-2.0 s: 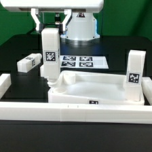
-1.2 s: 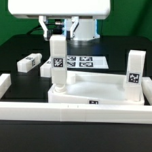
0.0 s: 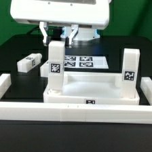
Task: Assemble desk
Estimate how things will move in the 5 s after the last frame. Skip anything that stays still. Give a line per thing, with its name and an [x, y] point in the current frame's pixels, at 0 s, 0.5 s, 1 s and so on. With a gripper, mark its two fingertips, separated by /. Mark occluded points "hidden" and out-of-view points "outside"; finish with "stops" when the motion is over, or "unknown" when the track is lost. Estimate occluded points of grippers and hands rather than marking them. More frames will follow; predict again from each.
gripper: [50, 45]/[64, 46] [42, 44]/[72, 46] [38, 36]/[70, 36] [40, 40]/[71, 40] [41, 42]/[71, 40] [39, 44]/[70, 42] [39, 46]/[70, 45] [37, 49]/[67, 48] [46, 49]/[59, 48] [48, 48]/[61, 49] [51, 48]/[62, 51]

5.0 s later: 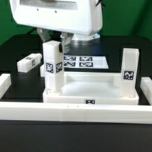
white desk leg: [54, 67] [57, 67] [59, 67] [62, 67] [62, 67] [62, 67] [62, 67] [59, 67] [58, 68] [60, 68] [61, 68]
white desk top with attached leg: [91, 89] [92, 89] [94, 88] [95, 88] [95, 88] [95, 88] [95, 88] [95, 88] stops
gripper: [51, 48]/[62, 51] [57, 49]/[62, 52] [59, 48]/[64, 53] [54, 49]/[71, 53] [48, 50]/[76, 52] [43, 55]/[74, 53] [45, 56]/[69, 54] [51, 56]/[64, 55] [49, 57]/[62, 57] [51, 56]/[60, 58] [52, 56]/[59, 59]

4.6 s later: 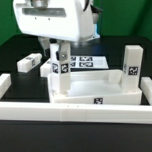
white desk top with attached leg: [94, 88] [94, 88] [94, 88] [94, 88] [94, 88] [94, 88] [93, 88] [95, 89] [98, 90] [99, 91] [99, 90]
gripper: [52, 56]/[60, 59] [51, 56]/[61, 60] [47, 56]/[71, 59] [45, 57]/[74, 58] [45, 59]/[76, 56] [44, 60]/[72, 56] [52, 59]/[65, 58] [51, 59]/[64, 59] [53, 58]/[65, 60] [56, 58]/[64, 61] [53, 57]/[73, 62]

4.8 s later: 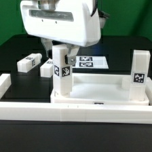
white desk leg: [62, 70] [63, 70] [63, 70] [63, 70] [62, 70] [61, 71] [59, 71] [61, 71] [62, 72] [64, 72] [64, 72]
gripper: [53, 58]/[68, 62] [50, 59]/[77, 62] [47, 61]/[77, 60] [45, 62]/[75, 58] [50, 61]/[67, 59] [52, 61]/[65, 60] [53, 60]/[66, 61] [57, 60]/[67, 62] [53, 59]/[74, 64] [48, 61]/[78, 62] [46, 63]/[77, 60]

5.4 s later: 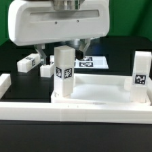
white desk leg: [64, 72] [64, 72] [64, 72] [63, 72] [64, 72] [66, 73] [67, 73] [68, 73] [68, 73] [68, 73] [67, 73]
white desk top with attached leg: [100, 91] [100, 91] [100, 91] [101, 91] [103, 91] [104, 91] [104, 91] [104, 91] [104, 91] [104, 91] [103, 91]
gripper: [49, 63]/[76, 59] [53, 62]/[72, 59] [55, 61]/[69, 60] [55, 61]/[69, 62] [60, 60]/[70, 63] [57, 60]/[75, 64] [53, 61]/[83, 62] [52, 63]/[83, 61] [52, 64]/[80, 60] [56, 63]/[73, 60] [58, 63]/[71, 61]

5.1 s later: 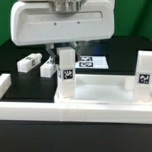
white desk leg: [66, 73] [67, 73] [68, 74] [69, 74] [70, 74] [70, 74] [70, 74] [69, 74] [68, 74] stops
gripper: [58, 62]/[71, 61] [60, 62]/[74, 63] [64, 62]/[74, 64] [59, 61]/[82, 65] [55, 62]/[85, 63] [54, 64]/[85, 61] [53, 65]/[81, 60] [58, 64]/[75, 61] [60, 63]/[73, 62] [61, 62]/[75, 63] [63, 62]/[75, 63]

